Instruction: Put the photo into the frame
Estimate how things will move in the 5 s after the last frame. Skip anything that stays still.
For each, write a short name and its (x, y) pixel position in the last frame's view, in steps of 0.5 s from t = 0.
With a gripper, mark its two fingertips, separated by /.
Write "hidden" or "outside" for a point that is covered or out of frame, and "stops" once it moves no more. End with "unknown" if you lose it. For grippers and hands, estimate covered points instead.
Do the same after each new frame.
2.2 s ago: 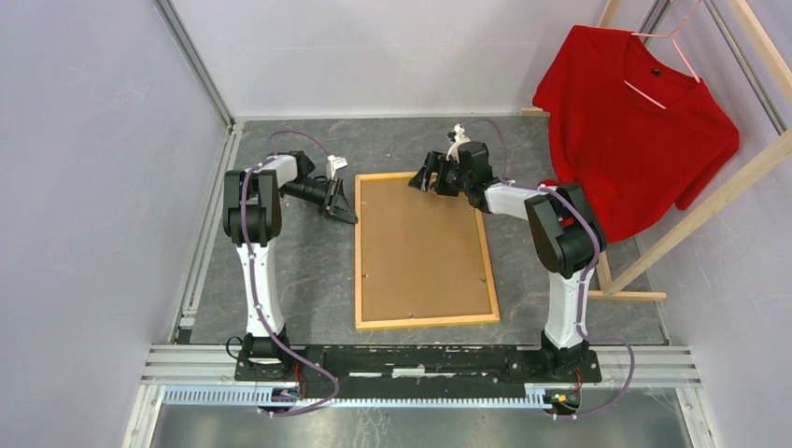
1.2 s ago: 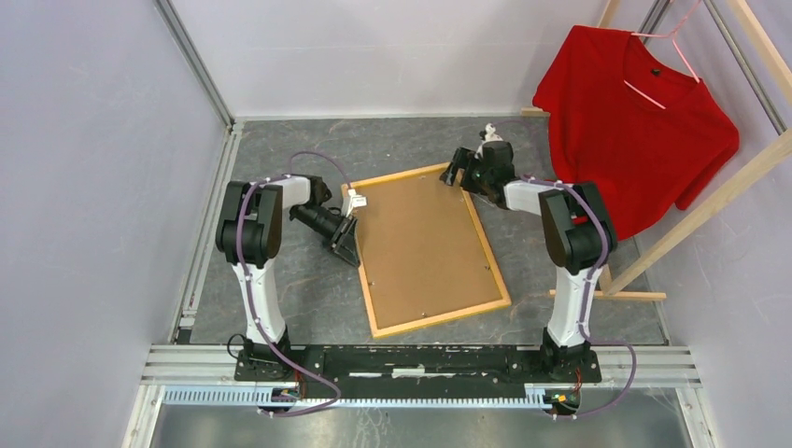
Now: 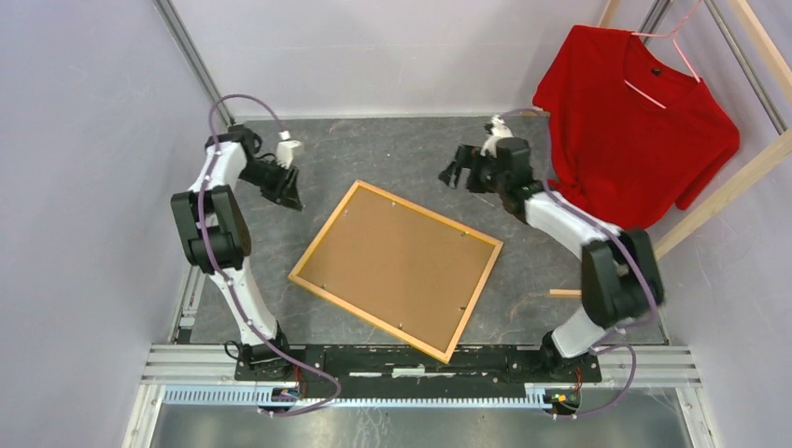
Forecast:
yellow wooden picture frame: (398, 265) (398, 265) (414, 265) stops
robot's left gripper: (297, 206)/(303, 209) (306, 233)/(310, 235) (324, 248)/(327, 250) (319, 239)/(325, 241) (334, 245)/(335, 245) stops
robot's right gripper: (439, 177)/(465, 180) (472, 266)/(499, 268) (473, 256)/(501, 262) (470, 216)/(499, 221) (372, 214)/(394, 212) (343, 226)/(362, 225) (339, 222)/(356, 221) (335, 221)/(352, 221) (332, 220)/(349, 221) (332, 221)/(348, 221) (355, 208)/(376, 201)

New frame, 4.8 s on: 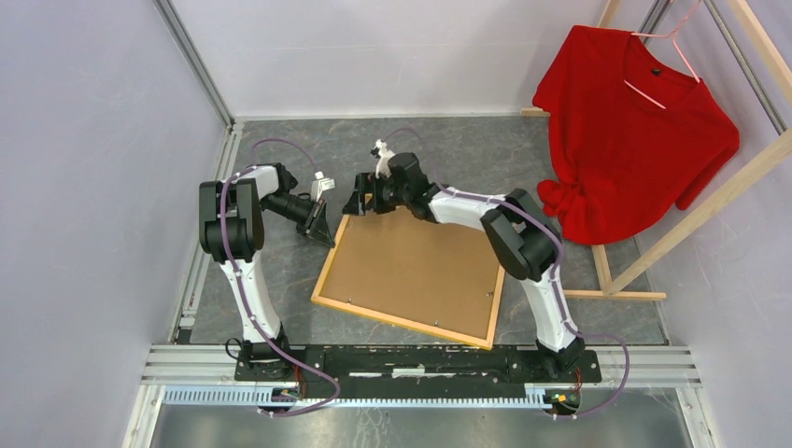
yellow wooden picture frame: (417, 265) (417, 265) (417, 265) (417, 264) (413, 255) (407, 245) (408, 242) (408, 236) (407, 233) (407, 228) (408, 199)
robot's left gripper: (334, 245)/(335, 245) (326, 239)/(332, 241) (315, 231)/(327, 249) (313, 245)/(324, 269) (315, 263)/(316, 300) (328, 249)/(323, 276) (340, 252)/(337, 260) (339, 245)/(337, 252) (337, 239)/(336, 246) (336, 221)/(333, 251) (302, 164)/(324, 198)
robot's right gripper: (344, 211)/(365, 207) (381, 291)/(396, 269) (396, 328)/(404, 304) (398, 320)/(400, 316) (386, 300)/(388, 296) (380, 288)/(382, 283) (380, 280)/(383, 274) (381, 284)/(390, 255) (394, 284)/(402, 254) (405, 263)/(408, 254) (392, 199)/(398, 192)

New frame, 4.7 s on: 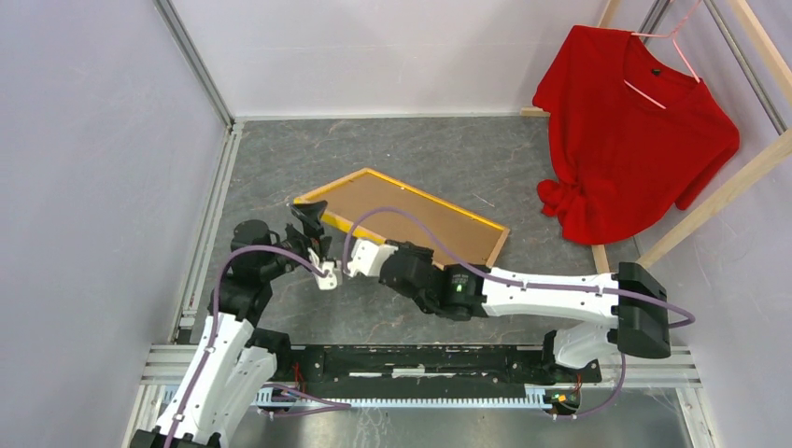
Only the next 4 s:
yellow wooden picture frame: (407, 223) (409, 176) (415, 171) (422, 196) (415, 231) (410, 236) stops
robot's left gripper: (326, 202)/(331, 234) (287, 132)/(320, 163) (300, 151)/(329, 176) (300, 178)/(324, 197) (293, 202)/(317, 216) (295, 205)/(320, 217) (289, 208)/(317, 212) (283, 225)/(313, 227) (285, 225)/(315, 228)
robot's right gripper: (402, 249)/(406, 241) (387, 165)/(393, 158) (464, 110)/(470, 109) (464, 176)/(469, 178) (465, 221)/(469, 224) (453, 222)/(475, 232) (498, 207)/(532, 211) (547, 242)/(583, 251) (551, 215)/(588, 226)

